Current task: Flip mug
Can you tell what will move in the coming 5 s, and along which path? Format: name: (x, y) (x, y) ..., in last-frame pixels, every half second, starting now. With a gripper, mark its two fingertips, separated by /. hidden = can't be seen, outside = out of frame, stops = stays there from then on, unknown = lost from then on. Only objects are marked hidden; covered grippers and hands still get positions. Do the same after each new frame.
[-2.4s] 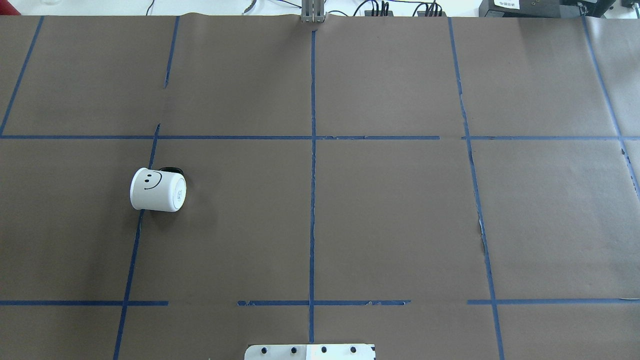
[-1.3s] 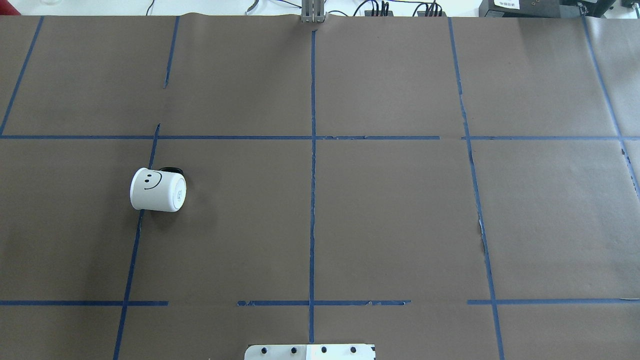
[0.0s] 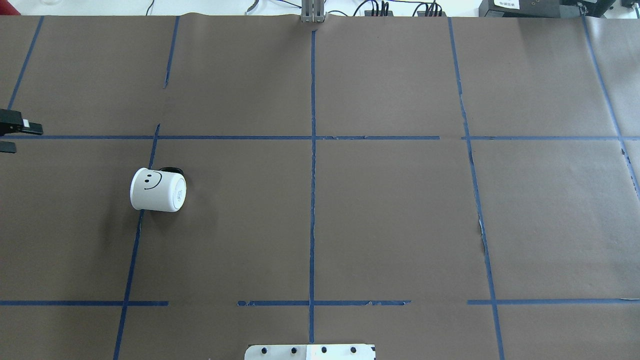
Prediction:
white smiley mug with black handle: (158, 189) (158, 189) (158, 189) (158, 189) (158, 189) (158, 189) (158, 189) (159, 188) (161, 187) (163, 185) (193, 177)
robot's left gripper: (11, 147)/(37, 130) (52, 155)/(69, 138) (91, 154)/(100, 138) (114, 160)/(123, 150) (119, 173)/(127, 164) (130, 183)/(137, 176) (142, 184)/(149, 177) (154, 187)/(160, 182) (158, 186)/(161, 183) (162, 181)/(162, 180) (171, 170)/(171, 169)

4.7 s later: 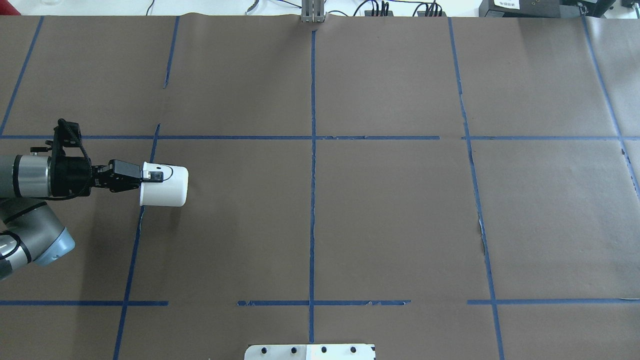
white smiley mug with black handle: (164, 185) (209, 173) (253, 161) (298, 149) (314, 164) (315, 166) (315, 170) (314, 172) (313, 177) stops
robot's left gripper: (163, 178)/(163, 177) (184, 161)/(184, 160) (259, 131)/(260, 130) (311, 130)/(313, 128) (332, 161)/(334, 160) (328, 165)/(330, 165) (328, 170)/(331, 169) (328, 171)/(330, 170) (322, 176)/(332, 172) (312, 177)/(348, 166) (312, 157)/(351, 146)

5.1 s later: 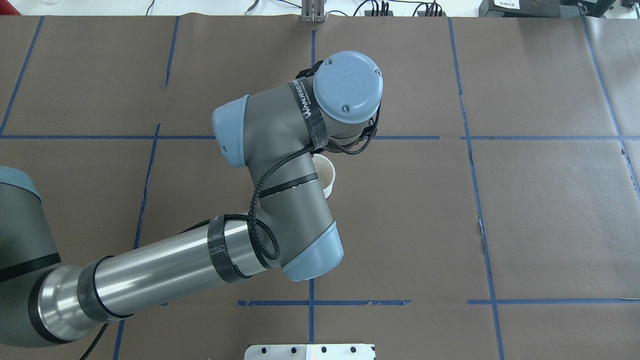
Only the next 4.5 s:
robot's left gripper: (310, 152)/(350, 141) (250, 121)/(295, 113) (138, 91)/(186, 90) outside/(42, 90) outside outside outside outside outside outside

